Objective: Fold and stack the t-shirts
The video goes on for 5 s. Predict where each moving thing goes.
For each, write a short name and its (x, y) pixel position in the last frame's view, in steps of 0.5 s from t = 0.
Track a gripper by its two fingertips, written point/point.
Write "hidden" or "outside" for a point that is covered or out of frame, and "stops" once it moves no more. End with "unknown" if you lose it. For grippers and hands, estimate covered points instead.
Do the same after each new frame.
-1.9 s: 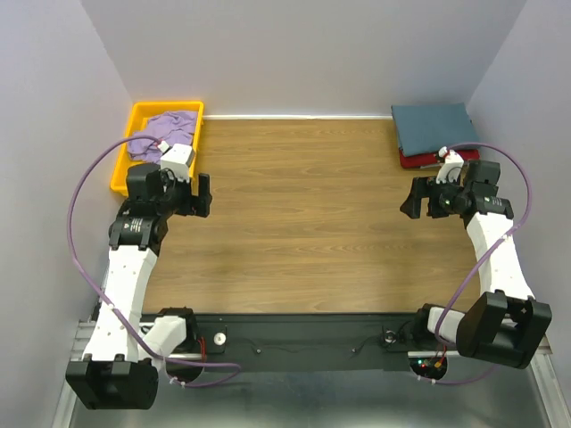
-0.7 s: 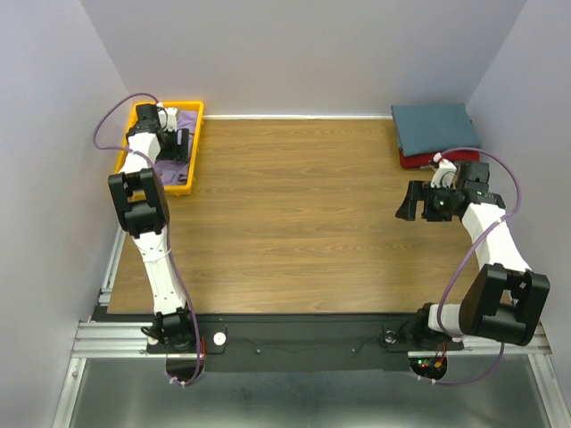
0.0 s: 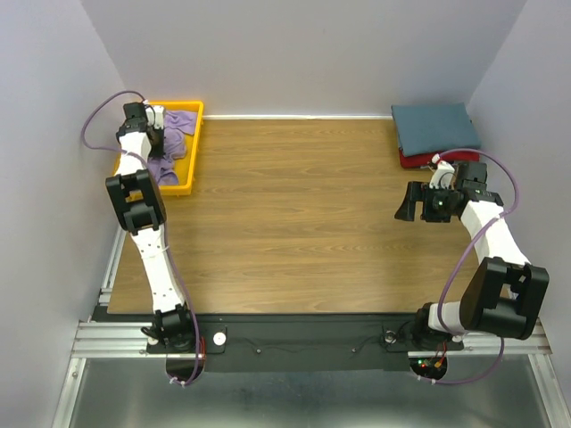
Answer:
lavender t-shirt: (163, 144) (192, 87) (259, 167) (312, 230) (312, 230) (313, 229) (269, 224) (240, 221) (240, 221) (245, 224) (264, 242)
robot's left gripper: (159, 156)/(159, 156) (191, 61)/(192, 61) (262, 80)/(273, 91) (228, 168)/(245, 179) (280, 239)/(289, 258) (296, 246)/(298, 254) (226, 189)/(237, 204) (247, 223)/(257, 243) (286, 184)/(298, 204) (294, 194)/(294, 194) (255, 159)/(255, 159)
robot's right gripper: (396, 215)/(419, 216) (396, 212)/(419, 213) (400, 209)/(425, 210) (399, 215)/(423, 212) (372, 235)/(385, 234) (367, 231)/(378, 232) (368, 230)/(377, 231) (360, 219)/(369, 220) (343, 204)/(352, 205) (360, 203)/(368, 205) (360, 201)/(368, 203)

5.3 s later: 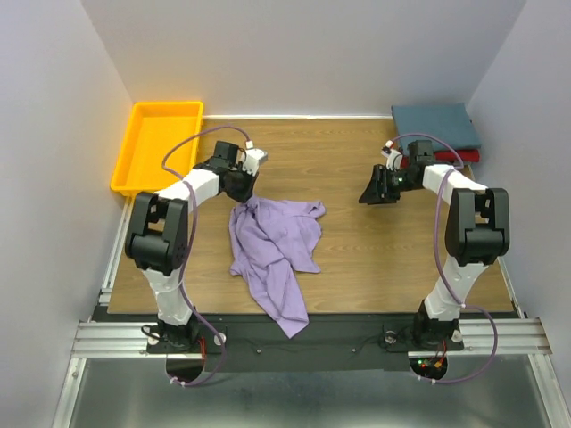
lavender t-shirt: (275, 252) (276, 247) (277, 244) (287, 228) (302, 225) (300, 219) (299, 213) (301, 210) (306, 205) (312, 208) (331, 241)
robot's left gripper: (252, 198)/(252, 198) (258, 181)/(258, 181) (256, 181)/(256, 181) (265, 189)/(265, 189) (319, 161)/(319, 161) (297, 147)/(306, 148) (227, 162)/(239, 164) (241, 212)/(251, 216) (272, 226)/(272, 226) (261, 231)/(261, 231) (283, 263)/(282, 276)
robot's right gripper: (359, 201)/(366, 202) (322, 231)/(331, 229) (299, 256)/(299, 256) (357, 166)/(357, 166) (342, 133)/(361, 128) (342, 181)/(353, 176) (285, 267)/(293, 253) (293, 254)/(293, 254) (318, 234)/(318, 234) (370, 214)/(370, 214) (400, 229)/(400, 229)

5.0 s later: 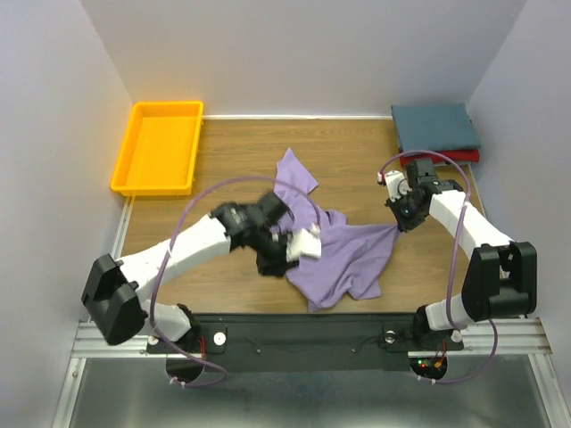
lavender t-shirt: (331, 241) (331, 240) (331, 238) (322, 236) (303, 243) (304, 245) (304, 245) (314, 224) (326, 194) (330, 191) (328, 182)
robot's left gripper: (283, 263)/(282, 276) (278, 143)/(291, 154) (282, 152)/(290, 157) (260, 146)/(260, 146) (213, 193)/(213, 193) (214, 201)/(214, 201) (214, 199)/(214, 199) (217, 188)/(217, 188) (211, 169)/(211, 169) (209, 215)/(209, 215) (213, 186)/(213, 186)
robot's right gripper: (400, 229)/(400, 229) (402, 226)/(402, 226) (400, 217)/(400, 217) (366, 227)/(366, 227) (360, 276)/(362, 256) (360, 228)/(370, 223) (347, 221)/(358, 220) (343, 217)/(343, 217) (373, 156)/(373, 156) (373, 183)/(373, 183) (339, 132)/(340, 132)

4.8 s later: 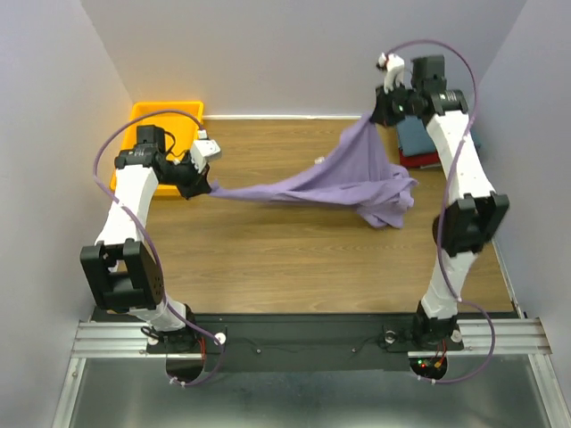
lavender t-shirt: (342, 178) (312, 186) (310, 186) (310, 186) (310, 186) (310, 186) (311, 185) (317, 169) (308, 136) (294, 166) (315, 202)
robot's left gripper: (212, 190)/(212, 190) (214, 186)/(214, 186) (217, 186)/(217, 186) (217, 184)/(217, 184) (216, 184)/(216, 184) (217, 184)/(217, 184) (217, 183)/(217, 183) (201, 128)/(201, 128) (153, 67)/(153, 67) (31, 83)/(31, 83) (166, 67)/(166, 67)
robot's right gripper: (369, 118)/(369, 118) (316, 184)/(329, 176) (379, 189)/(386, 181) (393, 207)/(402, 203) (382, 215)/(390, 214) (383, 210)/(390, 210) (392, 200)/(392, 200) (435, 140)/(435, 140) (496, 83)/(496, 83) outside (461, 90)/(461, 90)

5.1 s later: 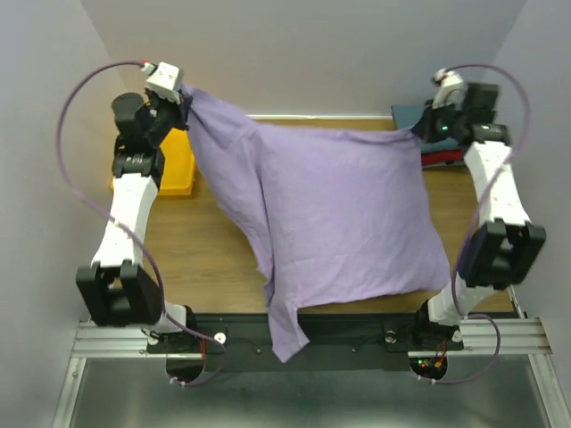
lavender t-shirt: (324, 212) (303, 194) (304, 194) (304, 194) (305, 196) (302, 219) stops
robot's left gripper: (191, 95)/(191, 95) (233, 91)/(243, 96) (219, 114)/(233, 120) (220, 191)/(221, 192) (209, 220)/(209, 220) (201, 243)/(201, 244) (219, 158)/(222, 160) (233, 125)/(235, 125) (230, 139)/(231, 140) (221, 142)/(221, 142) (218, 140)/(219, 140)
robot's right gripper: (415, 127)/(415, 127) (387, 135)/(402, 133) (385, 149)/(408, 143) (388, 201)/(397, 198) (396, 220)/(402, 217) (409, 251)/(415, 246) (390, 182)/(395, 180) (383, 158)/(385, 158) (385, 158)/(387, 158) (389, 160)/(390, 160) (390, 158)/(392, 158)

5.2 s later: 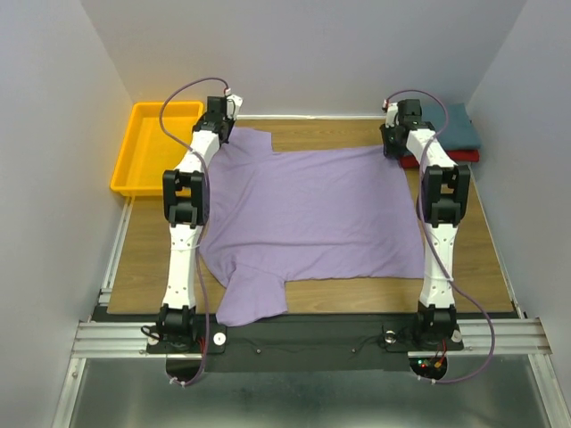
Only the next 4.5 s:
lavender t-shirt: (304, 218) (304, 218) (304, 218) (303, 208) (302, 199) stops
robot's left gripper: (219, 135)/(219, 136) (217, 127)/(223, 130) (223, 187)/(226, 188) (215, 171)/(216, 172) (213, 154)/(221, 157) (219, 213)/(222, 214) (217, 218)/(220, 218) (214, 208)/(217, 209) (211, 198)/(214, 199) (215, 227)/(217, 229)
robot's right gripper: (387, 153)/(391, 153) (376, 155)/(389, 153) (375, 196)/(383, 194) (371, 186)/(378, 184) (362, 179)/(375, 175) (297, 239)/(301, 231) (276, 286)/(278, 278) (284, 293)/(286, 280) (353, 222)/(361, 215) (376, 231)/(383, 226)

